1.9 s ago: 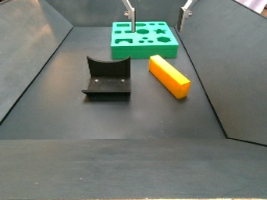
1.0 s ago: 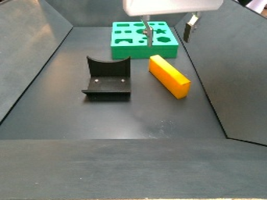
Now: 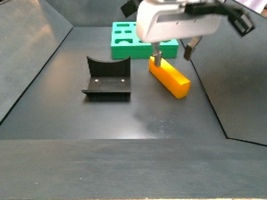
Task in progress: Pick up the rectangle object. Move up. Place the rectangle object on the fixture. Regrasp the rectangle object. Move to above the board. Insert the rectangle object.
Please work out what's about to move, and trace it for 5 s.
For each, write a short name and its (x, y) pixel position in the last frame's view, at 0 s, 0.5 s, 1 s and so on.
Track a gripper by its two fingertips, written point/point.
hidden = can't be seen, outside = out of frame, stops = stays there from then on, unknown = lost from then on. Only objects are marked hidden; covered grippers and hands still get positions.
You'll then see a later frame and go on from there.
yellow rectangular block: (170, 76) (170, 76) (172, 76) (175, 77) (176, 76) (179, 69) (182, 55) (188, 34) (188, 25) (168, 35) (145, 41)
gripper: (158, 66)/(183, 60) (156, 80)/(180, 73) (164, 79)/(175, 77) (164, 78)/(175, 76) (169, 80)/(179, 77) (170, 72)/(180, 70) (172, 57)/(184, 55) (176, 38)/(188, 37) (175, 28)/(189, 28) (156, 37)/(171, 38) (136, 43)/(151, 44)

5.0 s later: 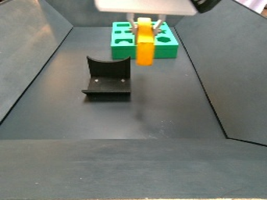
yellow rectangular block: (145, 41) (122, 27) (107, 22) (106, 20) (108, 38) (108, 47) (108, 53) (107, 59) stops
gripper: (136, 43)/(151, 44) (116, 36)/(132, 37) (99, 20)/(115, 21) (99, 18)/(115, 19) (101, 33)/(116, 33) (101, 59)/(115, 59) (100, 61)/(114, 61) (91, 58)/(121, 58) (86, 34)/(119, 35) (83, 12)/(118, 11) outside

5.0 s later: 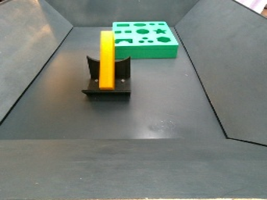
yellow rectangular block: (107, 60) (107, 60) (107, 60) (107, 60) (107, 60) (107, 60) (107, 60) (106, 60) (106, 59) (102, 44) (98, 29)
gripper: outside outside outside outside outside outside (88, 10)/(122, 8) (90, 34)/(122, 33) (101, 50)/(114, 49) (96, 33)/(110, 32) (90, 6)/(108, 6)

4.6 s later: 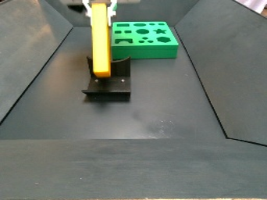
yellow rectangular block: (101, 40) (97, 26) (94, 13) (113, 5) (129, 1) hidden hidden (147, 2) (145, 3) (140, 2) (132, 2)
gripper: (94, 28)/(110, 27) outside outside outside outside outside outside outside outside outside outside

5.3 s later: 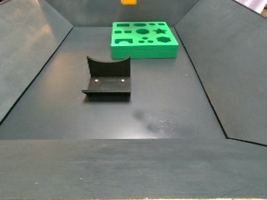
yellow rectangular block: (129, 2) (128, 2) (123, 4) (119, 5) (117, 6) (118, 6) (118, 6) (119, 7) (120, 9) (120, 10) (121, 11)

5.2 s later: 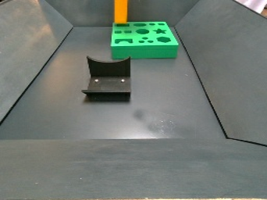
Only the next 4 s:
gripper: outside outside outside outside outside outside outside outside (126, 4)/(126, 7)

